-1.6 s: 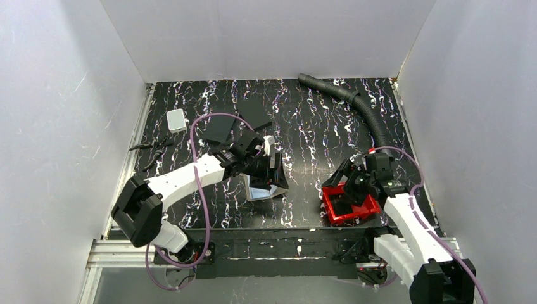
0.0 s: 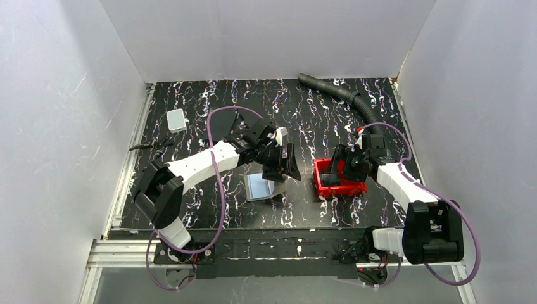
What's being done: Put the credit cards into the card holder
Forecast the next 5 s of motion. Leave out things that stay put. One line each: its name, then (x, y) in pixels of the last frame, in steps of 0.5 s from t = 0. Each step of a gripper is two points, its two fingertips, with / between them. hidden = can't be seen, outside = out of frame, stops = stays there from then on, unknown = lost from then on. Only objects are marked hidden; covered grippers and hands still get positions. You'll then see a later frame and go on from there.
robot's left gripper: (285, 181)/(300, 178) (287, 179)/(302, 177) (287, 180)/(302, 177) (290, 181)/(305, 178) (297, 178)/(311, 175) (306, 183)/(316, 181) (309, 182)/(319, 179) (312, 183)/(321, 181) stops
robot's right gripper: (326, 171)/(344, 176) (321, 169)/(337, 175) (324, 170)/(340, 176) (319, 168)/(330, 174) (323, 171)/(335, 176) (320, 170)/(330, 175) (323, 170)/(335, 174) (320, 170)/(330, 174) (320, 169)/(325, 172) (322, 169)/(327, 172) (322, 173)/(330, 177)

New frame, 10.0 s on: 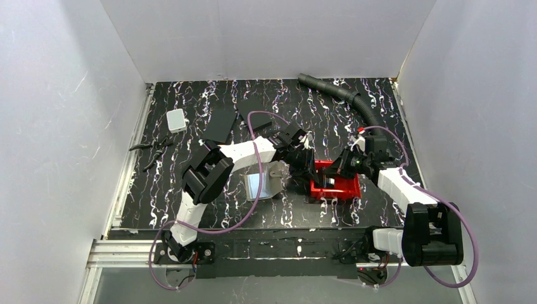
robot's right gripper: (324, 171)/(324, 171) (323, 172)/(323, 172) (323, 171)/(324, 171) (324, 171)/(326, 172) (326, 175)/(343, 180) (322, 171)/(331, 174) (320, 169)/(326, 172) (320, 171)/(328, 174) (320, 173)/(328, 176) (317, 173)/(323, 176) (315, 169)/(318, 171)

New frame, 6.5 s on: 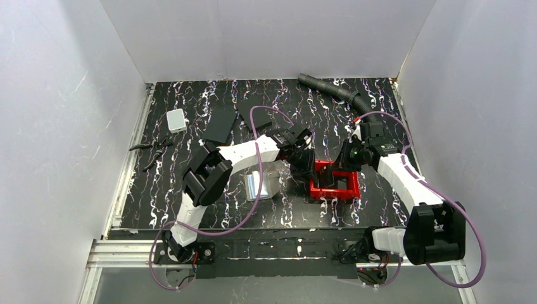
robot's left gripper: (312, 183)/(317, 183) (310, 182)/(323, 180) (307, 172)/(321, 168) (310, 165)/(321, 158) (313, 165)/(322, 158) (321, 165)/(323, 164) (322, 165)/(323, 165) (319, 159)/(319, 159) (319, 153)/(319, 152) stops
robot's right gripper: (332, 168)/(332, 168) (334, 162)/(334, 162) (333, 161)/(333, 161) (334, 157)/(334, 157) (332, 155)/(332, 155) (332, 158)/(332, 158) (333, 164)/(335, 168) (328, 166)/(329, 169) (329, 157)/(329, 158) stops

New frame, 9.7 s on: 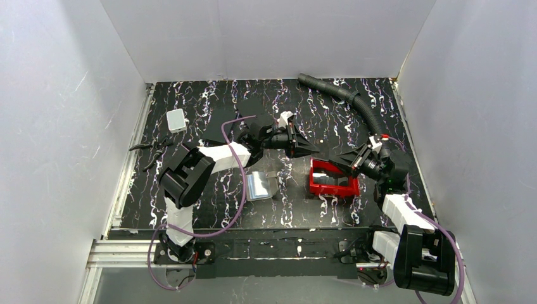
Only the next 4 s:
black credit card: (326, 157) (327, 157) (327, 161) (326, 169) (327, 168) (326, 167) (327, 168) (329, 169) (331, 170)
robot's left gripper: (320, 152)/(320, 151) (323, 149)/(323, 149) (322, 159)/(322, 159) (323, 174)/(324, 173) (322, 176)/(323, 175) (321, 174)/(324, 171) (320, 175)/(324, 171) (319, 176)/(325, 171) (314, 177)/(322, 172)
robot's right gripper: (328, 156)/(328, 157) (329, 153)/(329, 153) (329, 163)/(329, 163) (331, 178)/(331, 178) (331, 178)/(331, 178) (330, 173)/(330, 173) (332, 173)/(332, 173) (336, 176)/(336, 176) (340, 173)/(340, 173)

